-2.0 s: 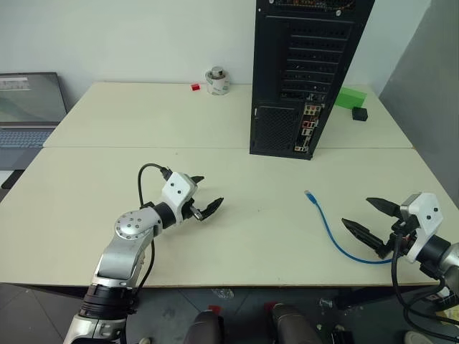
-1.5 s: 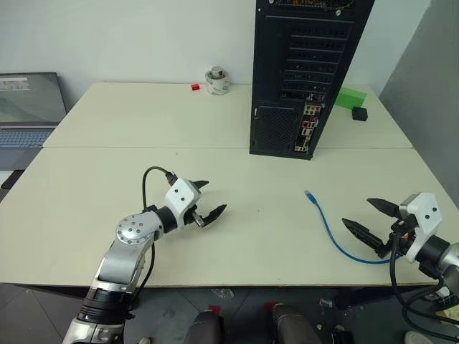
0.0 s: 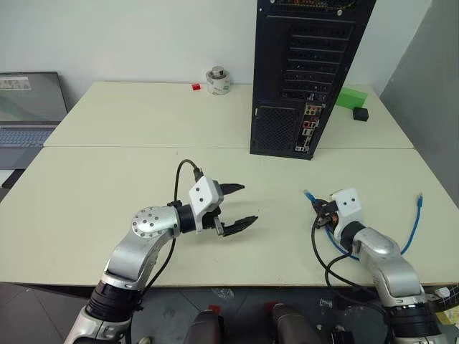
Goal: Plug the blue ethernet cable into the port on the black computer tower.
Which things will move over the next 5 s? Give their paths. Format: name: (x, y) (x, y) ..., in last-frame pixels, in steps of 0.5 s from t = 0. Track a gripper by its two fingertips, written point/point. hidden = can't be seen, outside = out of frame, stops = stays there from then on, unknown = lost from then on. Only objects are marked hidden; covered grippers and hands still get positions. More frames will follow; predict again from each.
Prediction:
blue ethernet cable: (364, 229) (342, 226) (336, 231) (336, 231) (336, 231) (335, 230) (335, 228) (335, 227) (335, 227) (336, 228) (349, 195)
left gripper: (245, 186)/(258, 216) (247, 203)/(251, 236) (255, 213)/(254, 243) (256, 226)/(255, 232) (255, 226)/(255, 233) (257, 219)/(255, 226) (258, 213)/(256, 220) (259, 208)/(257, 215) (258, 209)/(257, 214) (255, 214)/(252, 190) (238, 143)/(258, 161)
right gripper: (316, 199)/(312, 203) (278, 209)/(276, 214) (271, 224)/(270, 229) (269, 226)/(269, 231) (268, 225)/(268, 233) (268, 219)/(266, 228) (268, 212)/(264, 224) (268, 209)/(263, 218) (268, 210)/(264, 216) (270, 211)/(267, 216) (298, 152)/(296, 156)

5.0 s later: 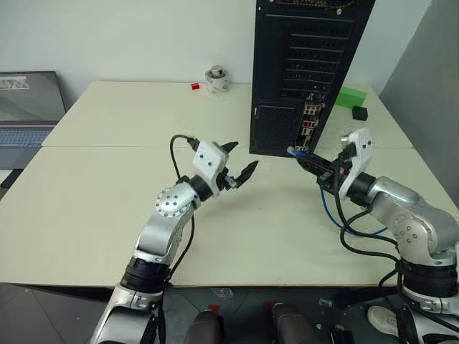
blue ethernet cable: (349, 195) (357, 184) (359, 179) (359, 176) stops
left gripper: (238, 143)/(258, 161) (245, 136)/(264, 153) (250, 131)/(267, 150) (250, 130)/(266, 148) (251, 130)/(268, 148) (252, 132)/(270, 150) (254, 133)/(273, 150) stops
right gripper: (298, 152)/(296, 156) (305, 139)/(301, 142) (307, 134)/(303, 137) (309, 128)/(305, 131) (310, 128)/(306, 131) (310, 128)/(306, 130) stops

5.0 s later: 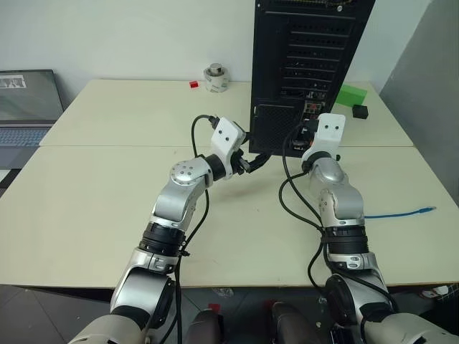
blue ethernet cable: (360, 176) (358, 174) (356, 173) (353, 172) (351, 170) (350, 169) (351, 171) stops
right gripper: (311, 125)/(307, 128) (309, 124)/(305, 126) (308, 122)/(303, 125) (305, 121)/(300, 124) (303, 118)/(299, 121) (303, 116)/(298, 119) (304, 120)/(300, 123) stops

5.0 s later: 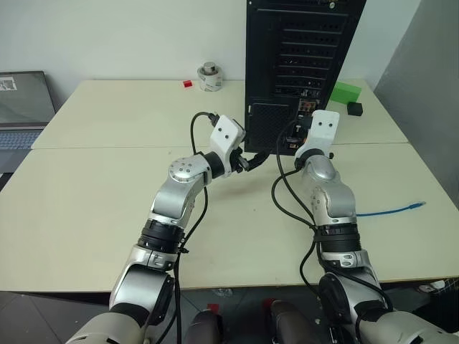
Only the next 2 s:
right gripper: (307, 122)/(303, 125) (306, 122)/(302, 125) (305, 122)/(300, 125) (301, 121)/(297, 124) (298, 119)/(293, 122)

